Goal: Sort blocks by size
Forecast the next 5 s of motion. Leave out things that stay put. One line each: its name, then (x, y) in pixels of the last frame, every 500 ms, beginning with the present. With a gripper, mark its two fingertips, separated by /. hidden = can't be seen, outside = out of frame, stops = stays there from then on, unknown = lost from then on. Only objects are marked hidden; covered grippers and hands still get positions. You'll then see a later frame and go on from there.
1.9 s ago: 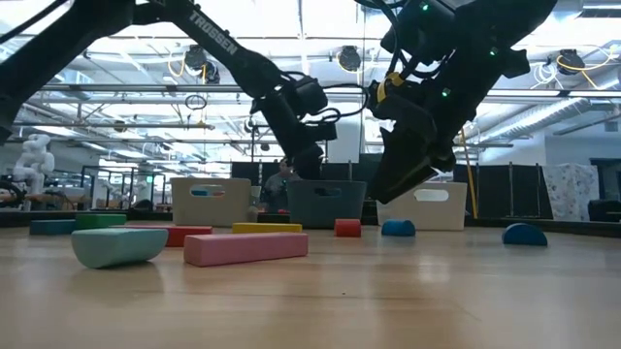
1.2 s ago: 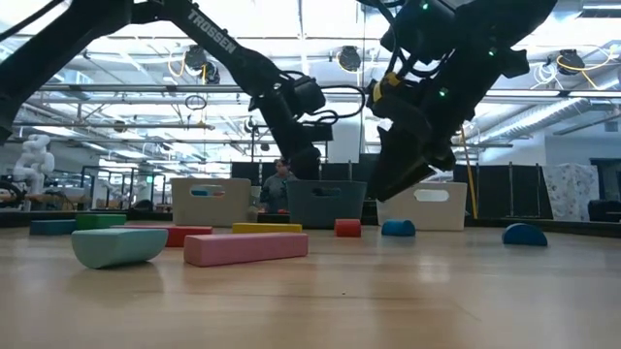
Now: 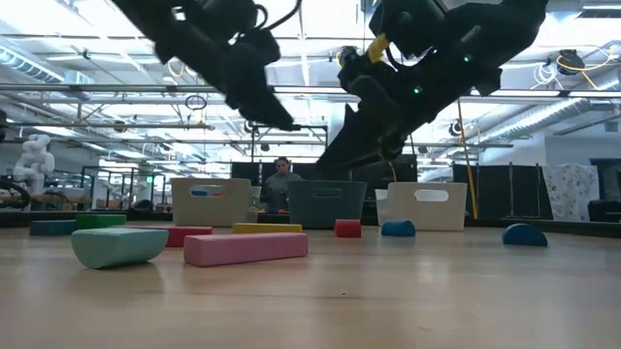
yellow rectangular block: (267, 230) (267, 230) (267, 230) (266, 230) (265, 230) (262, 229) (260, 210) (267, 198) (277, 190) (290, 156) (305, 115)
robot's left gripper: (293, 129)/(291, 122) (277, 148)/(268, 140) (259, 167)/(250, 163) (257, 171)/(249, 166) (248, 209)/(239, 210) (248, 217)/(239, 218) (248, 217)/(238, 219) (250, 212)/(242, 212) (255, 202)/(250, 201) (274, 157)/(273, 154) (301, 121)/(302, 118)
robot's right gripper: (316, 168)/(323, 172) (303, 190)/(310, 192) (282, 216)/(293, 214) (284, 242)/(294, 238) (288, 240)/(291, 238) (283, 234)/(286, 231) (272, 207)/(275, 206) (273, 207)/(276, 205) (275, 207)/(282, 206) (345, 192)/(355, 191) (355, 207)/(363, 205)

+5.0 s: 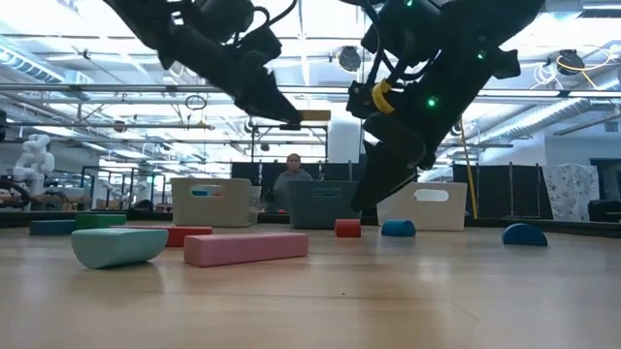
yellow rectangular block: (305, 115) (321, 141) (327, 175) hidden hidden hidden hidden hidden hidden hidden hidden
green half-round block: (101, 223) (101, 223) (101, 223) (101, 223) (101, 223) (101, 223) (101, 223) (101, 223) (102, 223) (109, 223) (115, 223)
robot's left gripper: (301, 121)/(302, 118) (317, 146)/(319, 144) (322, 183)/(324, 182) (319, 185)/(323, 184) (304, 154)/(308, 152) (263, 134)/(267, 130) (207, 157)/(216, 152) (153, 191)/(167, 187) (132, 200)/(147, 197) (59, 205)/(71, 210) (51, 222)/(71, 227)
robot's right gripper: (355, 207)/(363, 205) (355, 208)/(363, 205) (355, 208)/(363, 204) (355, 208)/(363, 204) (354, 207)/(362, 204) (325, 183)/(330, 183) (289, 142)/(297, 145) (290, 146)/(298, 148) (292, 150)/(299, 149) (296, 157)/(303, 156) (297, 158)/(304, 158)

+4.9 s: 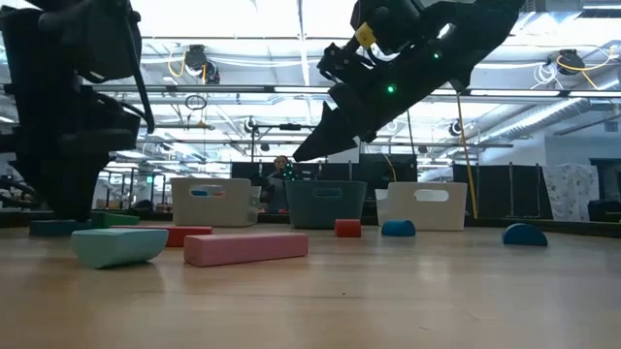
blue rectangular block: (59, 228) (68, 228) (131, 193) (225, 151) (289, 153) (310, 171) hidden hidden hidden hidden hidden
green half-round block: (115, 223) (115, 223) (138, 224) (156, 224) stops
robot's left gripper: (62, 217)/(79, 221) (58, 229)/(74, 233) (117, 203)/(123, 204) (230, 145)/(235, 144) (293, 159)/(297, 159) (313, 186)/(316, 187) (318, 198)/(321, 199) (317, 197)/(323, 199) (311, 178)/(317, 180) (299, 142)/(303, 141) (222, 136)/(224, 132)
robot's right gripper: (296, 157)/(304, 157) (298, 159)/(305, 158) (306, 170)/(314, 171) (334, 188)/(341, 190) (360, 200)/(368, 195) (387, 215)/(397, 207) (385, 214)/(395, 207) (368, 202)/(378, 195) (364, 200)/(374, 193) (349, 194)/(360, 191) (323, 170)/(334, 174)

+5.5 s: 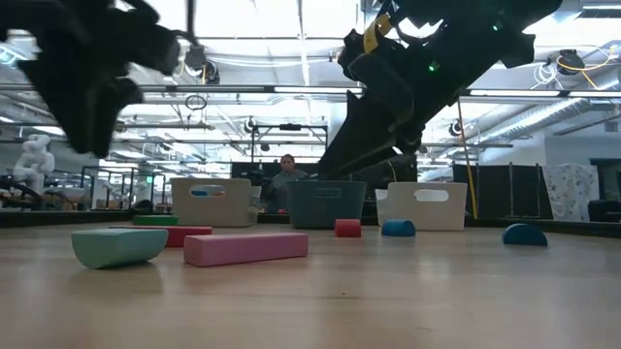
red rectangular block: hidden hidden hidden hidden hidden hidden (134, 181) (249, 140) (295, 153) (317, 176) (322, 180)
robot's left gripper: (98, 158)/(79, 152) outside/(7, 183) outside outside outside outside/(1, 231) (144, 184)/(157, 183) (264, 135)/(270, 134) (315, 144)/(320, 143) (321, 168)/(324, 169) (326, 181)/(329, 182)
robot's right gripper: (321, 168)/(332, 173) (321, 168)/(332, 173) (339, 179)/(346, 181) (343, 178)/(348, 179) (340, 176)/(346, 177) (339, 175)/(345, 177) (340, 175)/(345, 177) (342, 179)/(347, 179) (353, 190)/(358, 189) (381, 211)/(391, 207) (381, 212)/(393, 208)

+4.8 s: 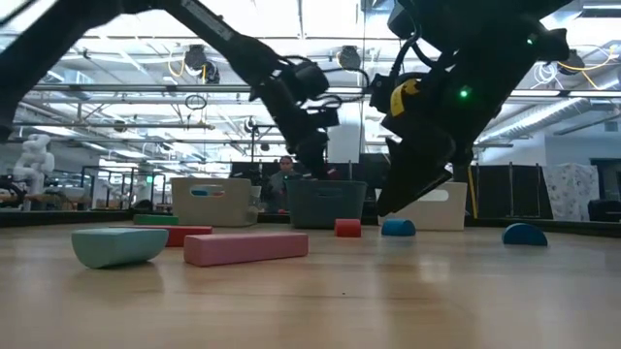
red rectangular block: (161, 236) (161, 236) (161, 236) (161, 236) (161, 236) (161, 236) (163, 236) (196, 226) (284, 169) (328, 169) hidden
robot's left gripper: (326, 180)/(328, 181) (326, 180)/(329, 182) (307, 163)/(307, 161) (262, 140)/(258, 134) (198, 156)/(189, 147) (175, 188)/(157, 185) (172, 244)/(156, 250) (193, 234)/(185, 239) (294, 168)/(293, 169) (331, 167)/(333, 168) (323, 197)/(326, 200)
robot's right gripper: (379, 211)/(391, 208) (378, 211)/(390, 206) (373, 208)/(382, 203) (364, 203)/(369, 199) (290, 152)/(297, 161) (291, 177)/(298, 182) (293, 179)/(300, 184) (353, 238)/(363, 238) (382, 250)/(392, 243) (375, 247)/(384, 239) (371, 247)/(381, 238)

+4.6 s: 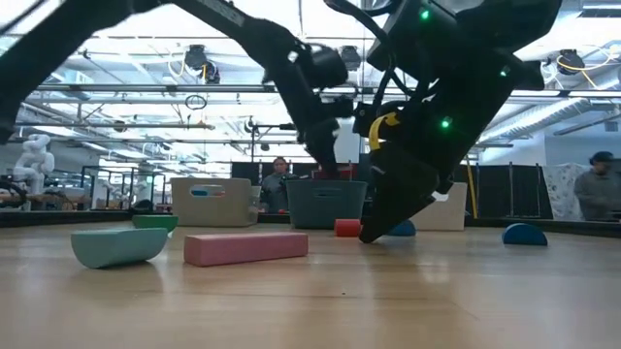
pink rectangular block: (246, 249) (246, 249) (246, 249) (246, 249) (246, 249) (246, 249) (242, 240) (252, 203) (281, 160) (300, 159) (311, 176)
robot's left gripper: (333, 175)/(335, 176) (325, 196)/(328, 198) (310, 176)/(311, 179) (304, 127)/(309, 124) (281, 127)/(293, 113) (259, 217)/(280, 217) (255, 259)/(270, 268) (259, 190)/(263, 192) (283, 166)/(286, 169) (304, 159)/(305, 160) (319, 177)/(319, 179)
robot's right gripper: (374, 247)/(384, 239) (371, 246)/(380, 238) (364, 244)/(374, 235) (362, 228)/(374, 217) (376, 221)/(389, 208) (376, 220)/(389, 208) (378, 221)/(391, 209) (386, 234)/(395, 220) (385, 236)/(392, 221) (386, 237)/(394, 223) (377, 235)/(387, 223)

